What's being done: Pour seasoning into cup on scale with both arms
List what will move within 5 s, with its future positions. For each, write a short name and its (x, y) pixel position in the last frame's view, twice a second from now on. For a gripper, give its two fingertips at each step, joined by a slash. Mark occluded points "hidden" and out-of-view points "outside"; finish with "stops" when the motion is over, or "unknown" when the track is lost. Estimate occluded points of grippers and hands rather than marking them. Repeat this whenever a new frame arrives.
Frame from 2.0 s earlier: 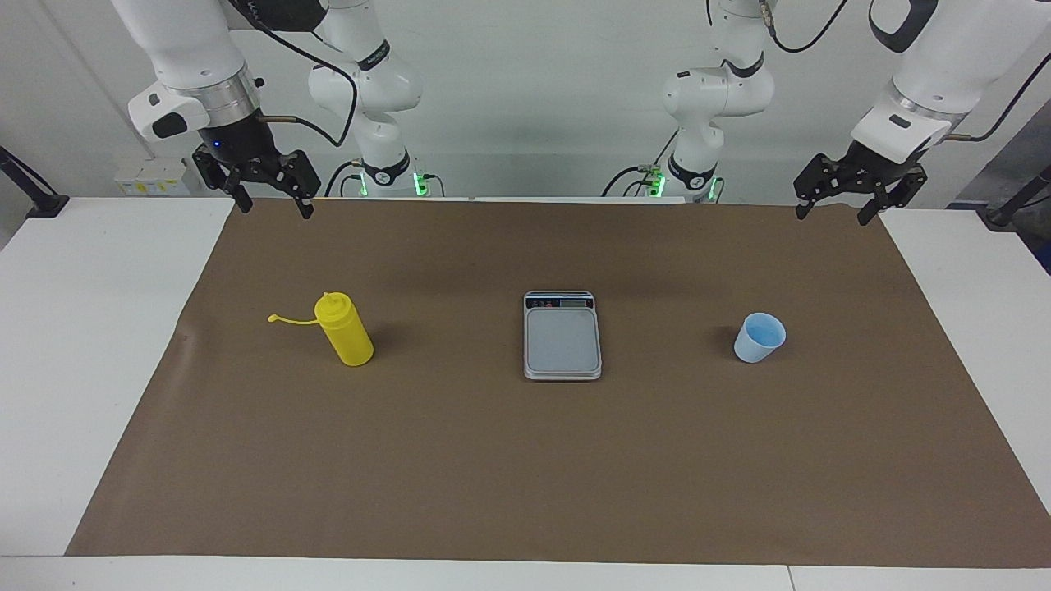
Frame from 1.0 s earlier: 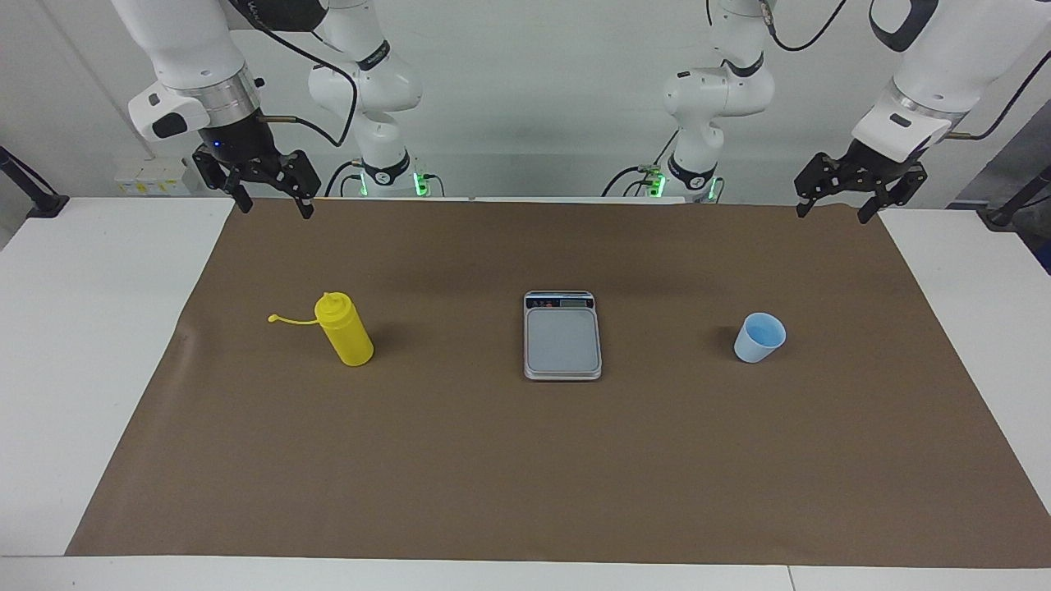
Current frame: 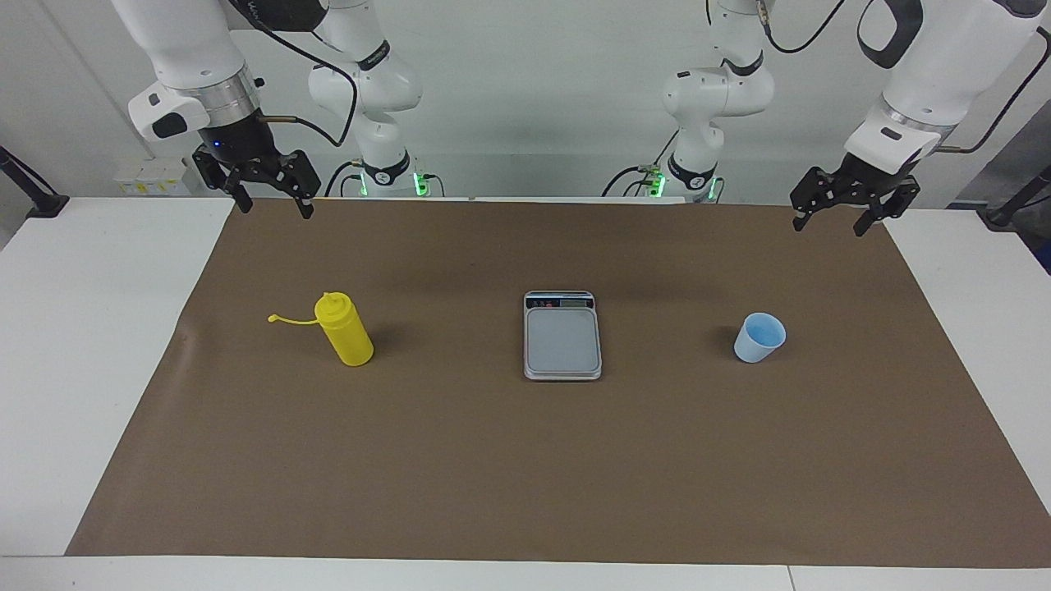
light blue cup: (759, 337) (759, 337) (759, 337) (759, 337) (759, 337) (759, 337) (759, 336) (764, 321) (765, 306) (700, 296) (622, 304)
robot's left gripper: (802, 226)/(859, 230) (809, 248)/(865, 250) (814, 281)/(867, 280) (795, 322)/(841, 316) (783, 331)/(824, 322) (767, 331)/(806, 320) (766, 330)/(790, 323) (784, 323)/(785, 323) (785, 301)/(787, 301) (720, 290)/(722, 290) (635, 307)/(637, 307)

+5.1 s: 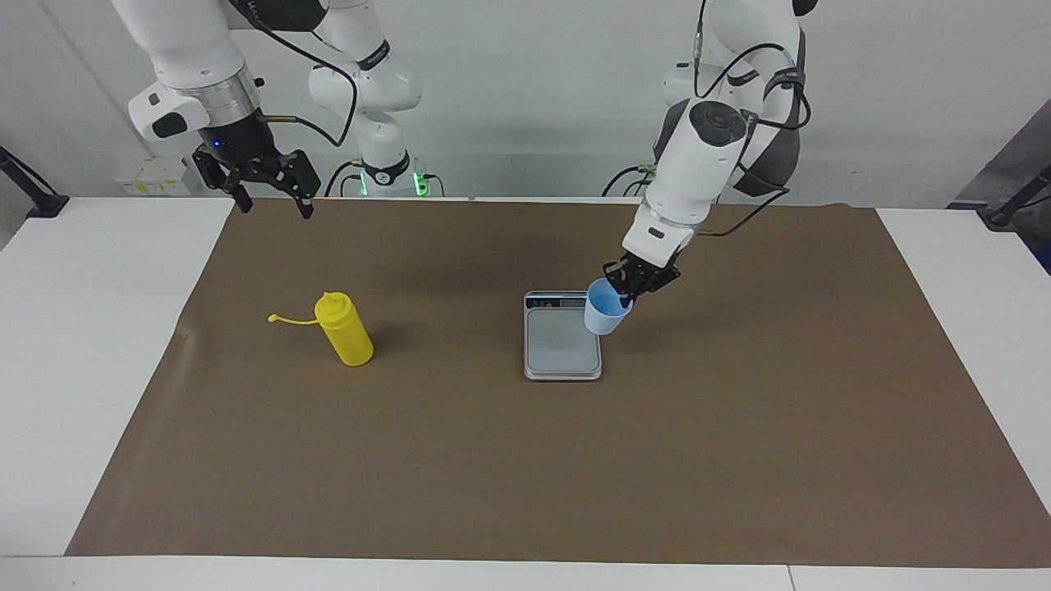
light blue cup: (606, 305) (571, 310) (568, 315) stops
robot's left gripper: (626, 306)/(628, 305) (591, 309)/(593, 308) (585, 314)/(586, 314) (579, 315)/(581, 315) (578, 316)/(580, 316) (582, 318)/(585, 318) (572, 318)/(607, 312) (629, 318)/(674, 308) (715, 286)/(763, 281) (773, 249)/(826, 246) (800, 228)/(856, 225)
robot's right gripper: (249, 208)/(306, 214) (249, 208)/(306, 214) (249, 208)/(306, 214) (249, 208)/(306, 214) (249, 208)/(306, 214) (249, 208)/(306, 214) (249, 208)/(306, 214) (253, 199)/(309, 205) (251, 199)/(307, 203) (270, 254)/(324, 242) (287, 293)/(333, 269)

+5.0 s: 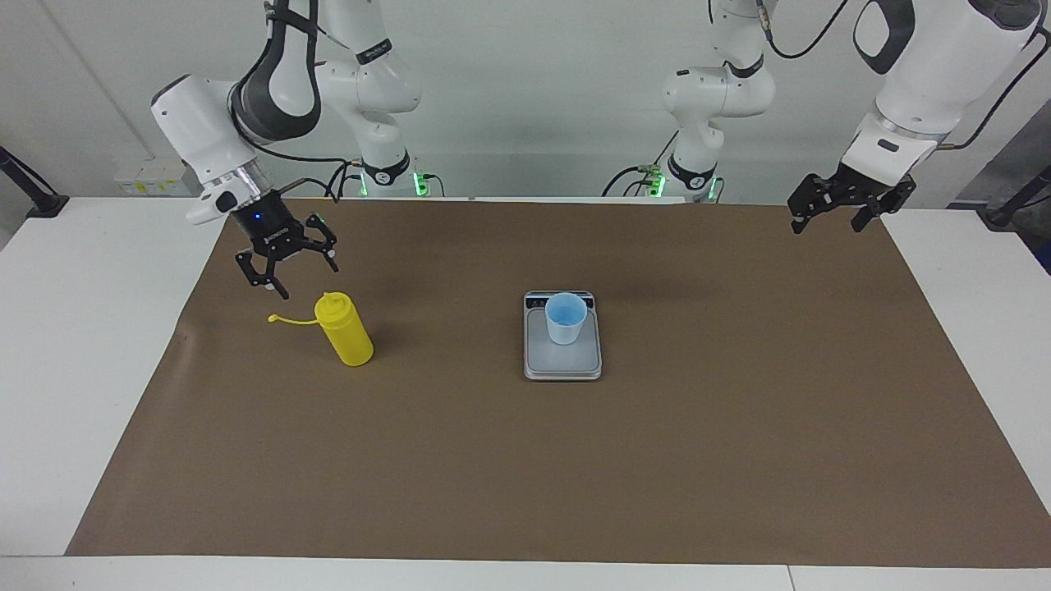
yellow squeeze bottle: (343, 330) (343, 330) (343, 330) (347, 333) (354, 331) (405, 318) (435, 315) (434, 322) (422, 328) (429, 327) (453, 318)
robot's left gripper: (800, 228)/(856, 226) (796, 231)/(853, 231) (803, 230)/(859, 230) (806, 222)/(863, 222) (809, 219)/(866, 219) (817, 211)/(874, 210) stops
robot's right gripper: (288, 296)/(334, 272) (305, 336)/(345, 306) (333, 358)/(369, 327) (349, 359)/(373, 338) (358, 357)/(380, 341) (400, 347)/(425, 334) (435, 343)/(458, 332) (429, 350)/(450, 339) (407, 362)/(427, 347) (426, 357)/(446, 341) (437, 345)/(457, 330)

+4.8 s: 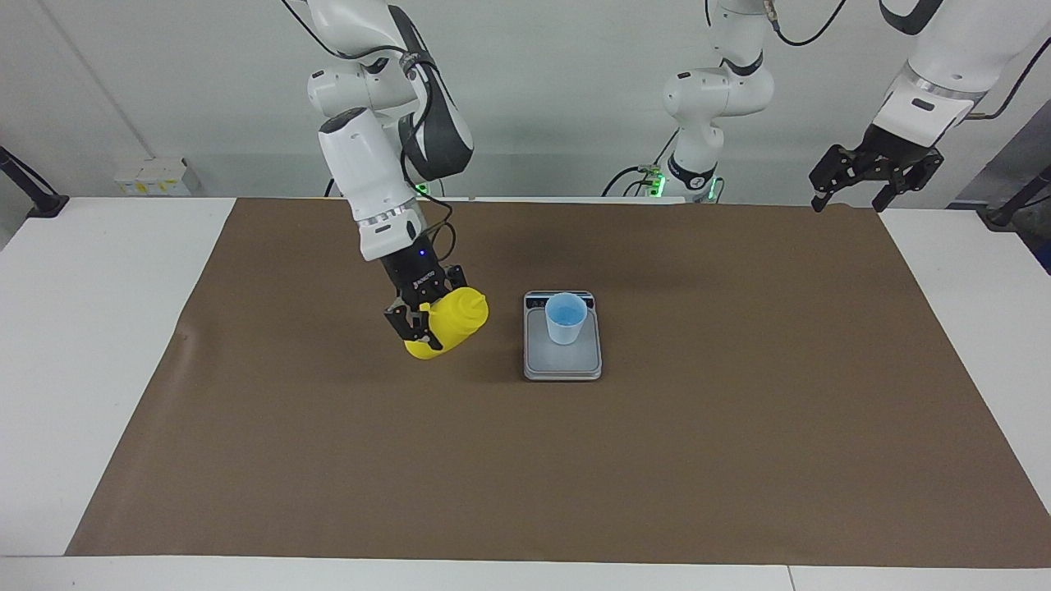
yellow squeeze bottle: (447, 322) (465, 310) (481, 315) (487, 321) (501, 320) (511, 318) (510, 319) (503, 323) (486, 308) (468, 298) (444, 303)
robot's right gripper: (438, 351)/(458, 335) (450, 336)/(466, 323) (468, 340)/(471, 329) (478, 346)/(473, 337) (499, 340)/(486, 333) (509, 338)/(492, 331) (510, 337)/(493, 331) (502, 343)/(488, 335) (479, 329)/(478, 318) (455, 319)/(466, 307) (428, 328)/(445, 314)

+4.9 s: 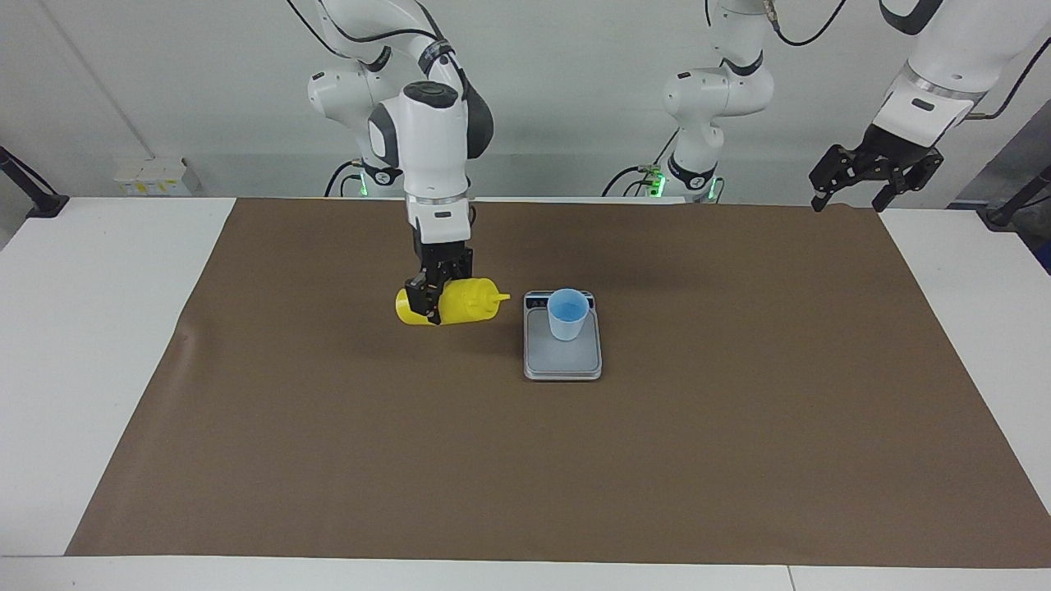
yellow squeeze bottle: (450, 300) (424, 314) (405, 319) (375, 325) (358, 325) (355, 327) (366, 331) (373, 335) (374, 338) (369, 340) (361, 337)
robot's right gripper: (433, 325)/(450, 312) (413, 337)/(432, 321) (401, 344)/(419, 326) (374, 351)/(392, 332) (358, 350)/(377, 331) (360, 352)/(379, 334) (376, 355)/(394, 336) (381, 362)/(399, 344) (377, 363)/(398, 343) (354, 366)/(390, 333) (335, 358)/(371, 327)

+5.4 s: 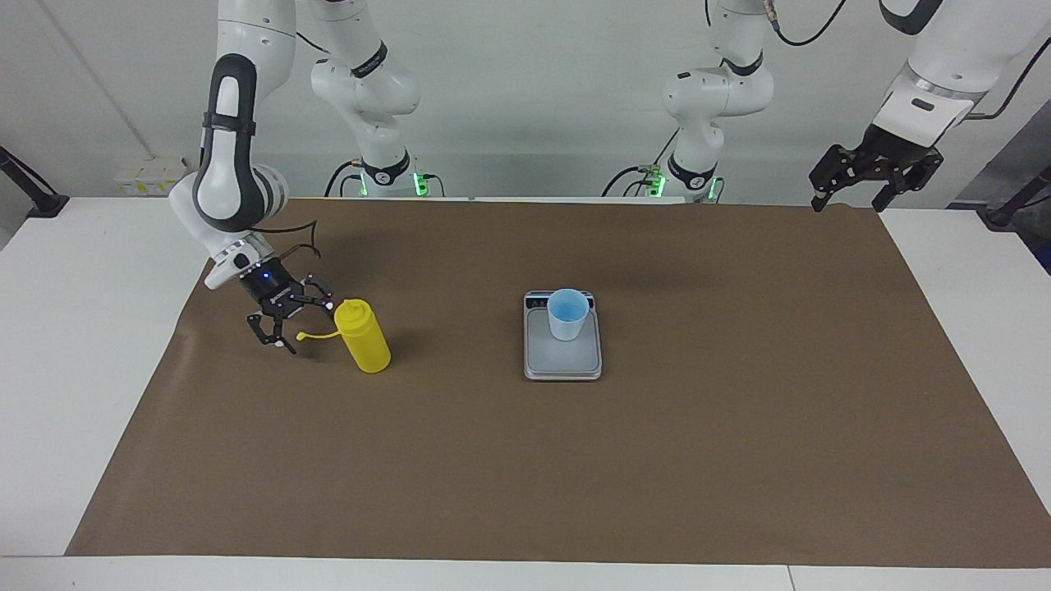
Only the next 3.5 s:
robot's right gripper: (295, 352)/(333, 323) (256, 341)/(296, 312) (247, 318)/(292, 287) (253, 296)/(306, 276) (261, 249)/(321, 247) (242, 216)/(304, 220) (234, 218)/(296, 224) (253, 220)/(313, 222)

